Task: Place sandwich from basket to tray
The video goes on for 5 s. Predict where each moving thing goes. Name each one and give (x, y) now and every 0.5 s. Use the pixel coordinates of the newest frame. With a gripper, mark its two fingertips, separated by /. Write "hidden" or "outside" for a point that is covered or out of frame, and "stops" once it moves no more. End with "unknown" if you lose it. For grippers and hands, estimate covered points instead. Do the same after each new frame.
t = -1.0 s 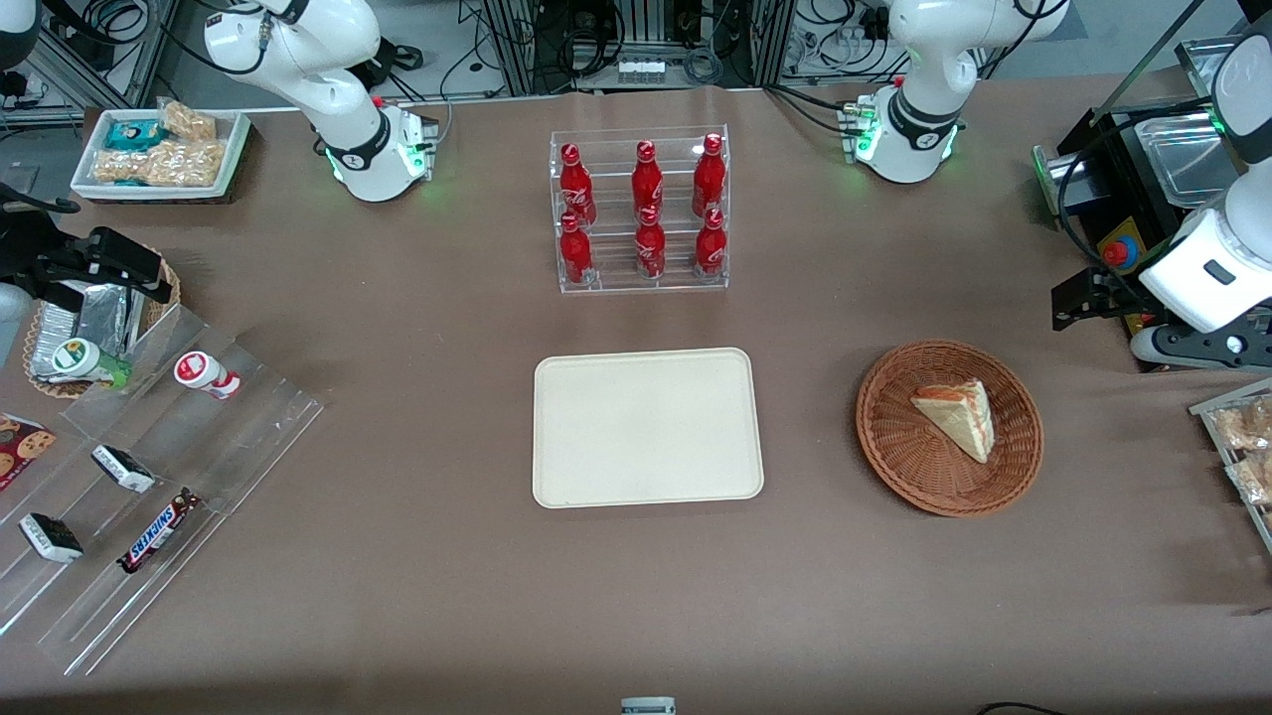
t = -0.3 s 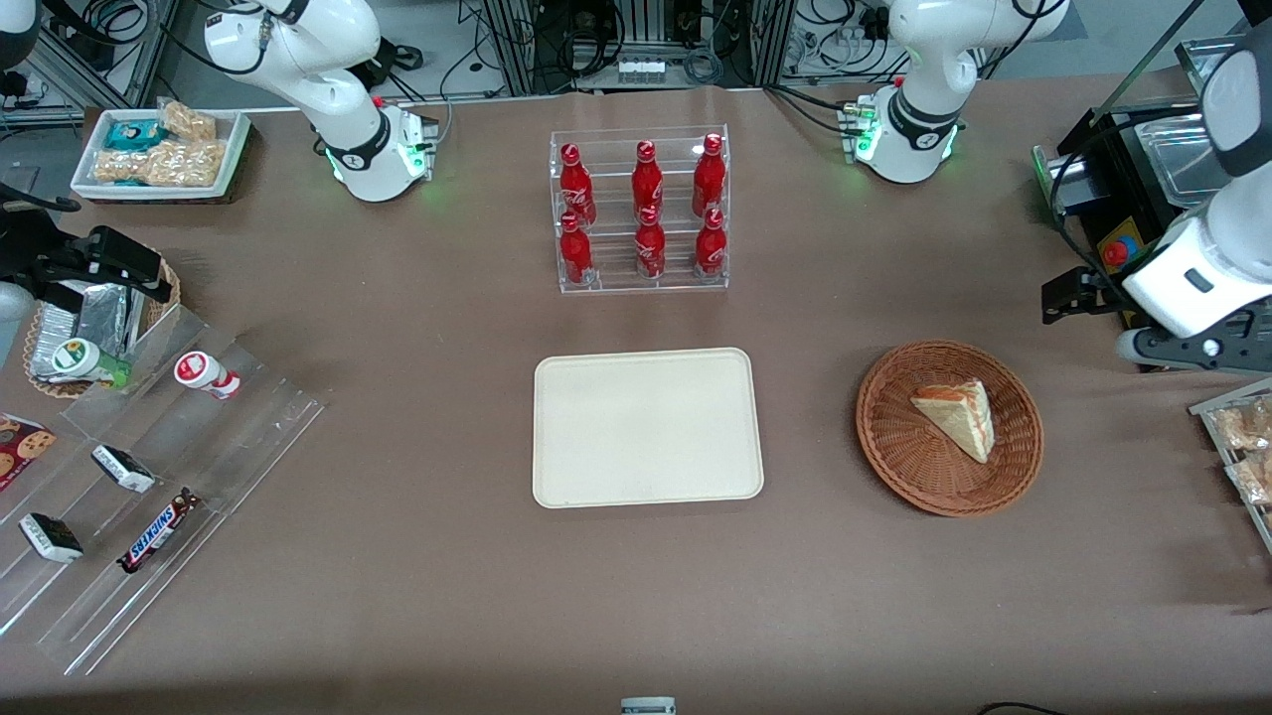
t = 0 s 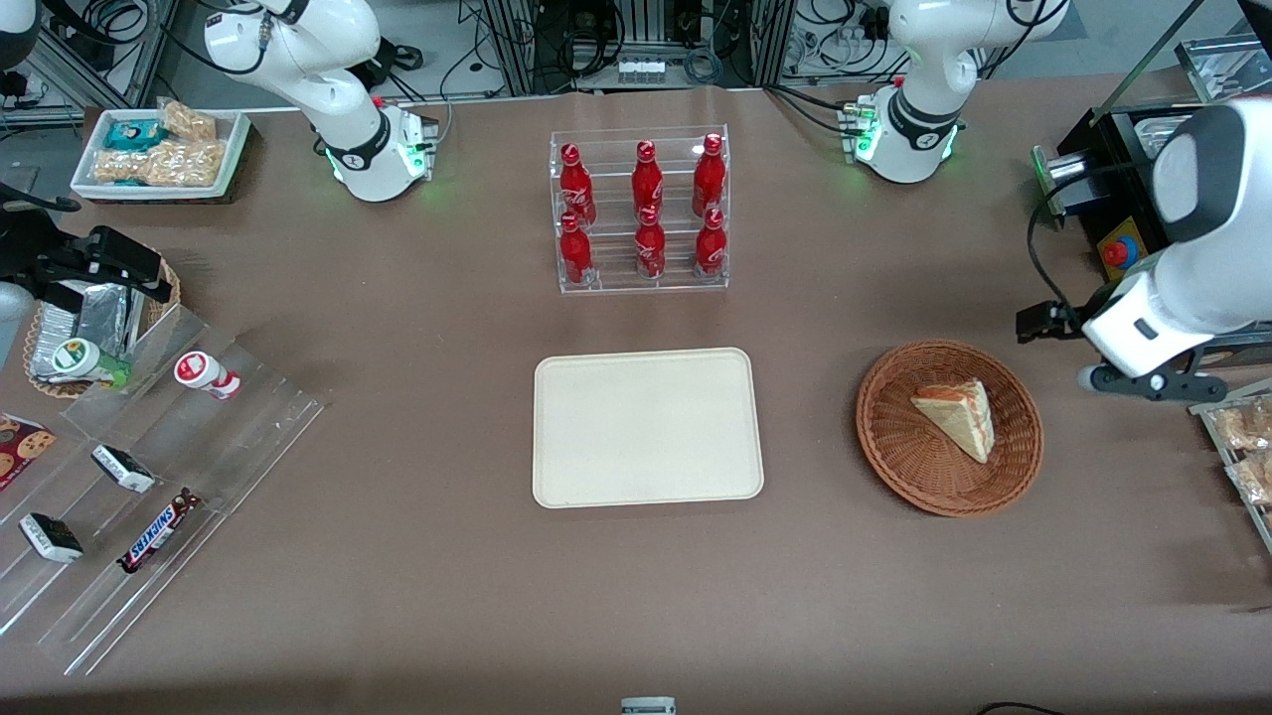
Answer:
triangular sandwich: (960, 417) (960, 417) (960, 417) (954, 417) (860, 417) (766, 417) (675, 414) (651, 411) stops
gripper: (1026, 335)/(1099, 342) (980, 381)/(1040, 373) (978, 421)/(1011, 379) (965, 419)/(980, 384) (949, 422)/(955, 410) (805, 420)/(812, 413) (678, 394)/(685, 392) (658, 389)/(665, 389) (661, 392)/(673, 390) (634, 396)/(684, 391) (703, 395)/(765, 385)

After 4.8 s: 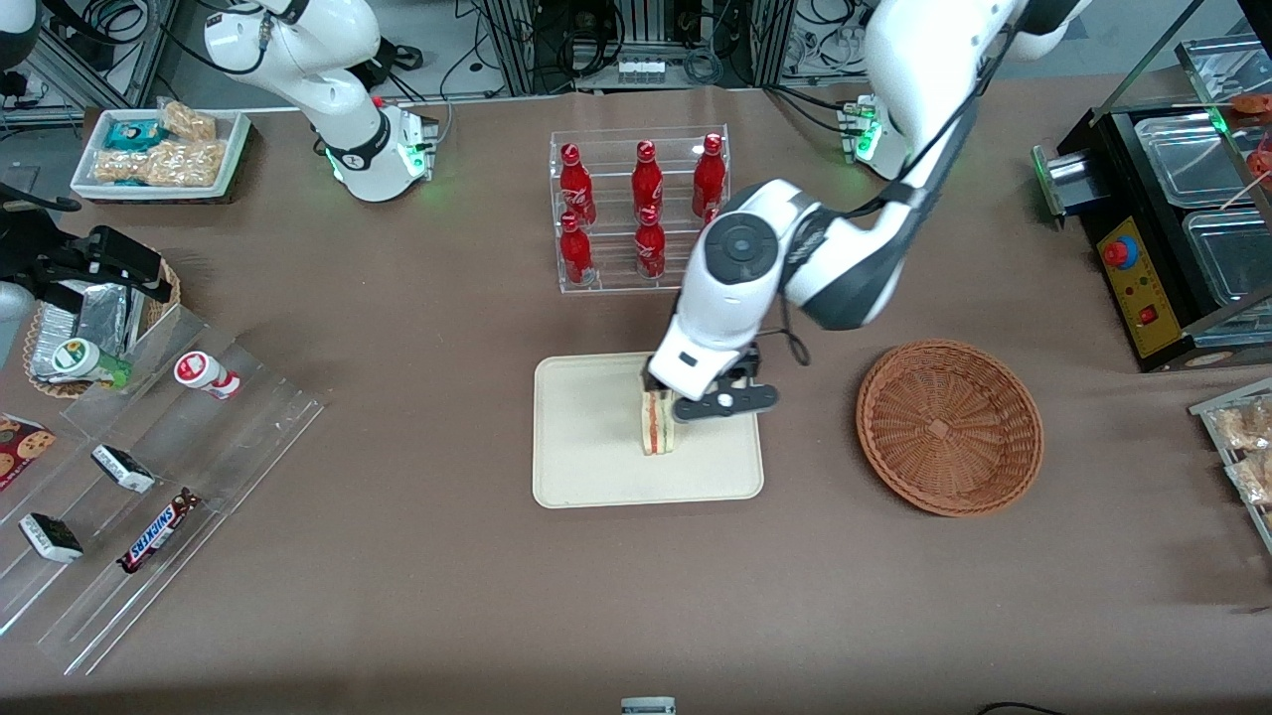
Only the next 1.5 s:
gripper: (666, 393)/(726, 383) (805, 396)/(871, 386) (963, 349)/(1039, 343) (1026, 325)/(1105, 315)

